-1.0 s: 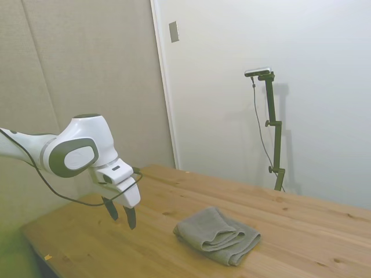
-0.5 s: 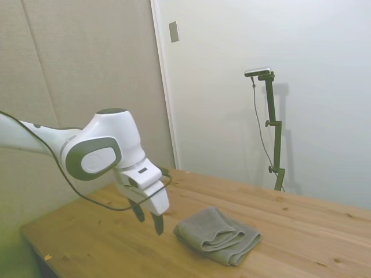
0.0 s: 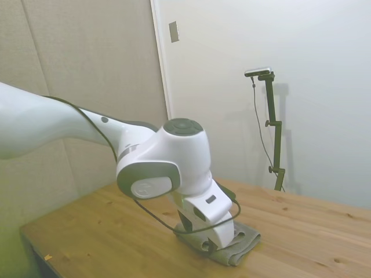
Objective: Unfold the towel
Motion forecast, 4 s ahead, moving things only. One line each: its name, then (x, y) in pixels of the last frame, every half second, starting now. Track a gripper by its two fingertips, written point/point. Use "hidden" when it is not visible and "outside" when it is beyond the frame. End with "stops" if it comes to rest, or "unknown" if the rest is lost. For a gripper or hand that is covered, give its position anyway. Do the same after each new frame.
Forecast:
gray towel: (217, 236) (217, 236) (217, 236) (217, 236) (217, 236) (212, 231) (199, 221) (197, 224) (195, 226)
gripper: (210, 251)/(190, 231) (215, 255)/(195, 232) (213, 257)/(194, 235) (210, 254)/(196, 238) (205, 247)/(201, 242) (187, 203)/(187, 203) (162, 184)/(162, 184) (153, 196)/(153, 196) (150, 198)/(144, 195)

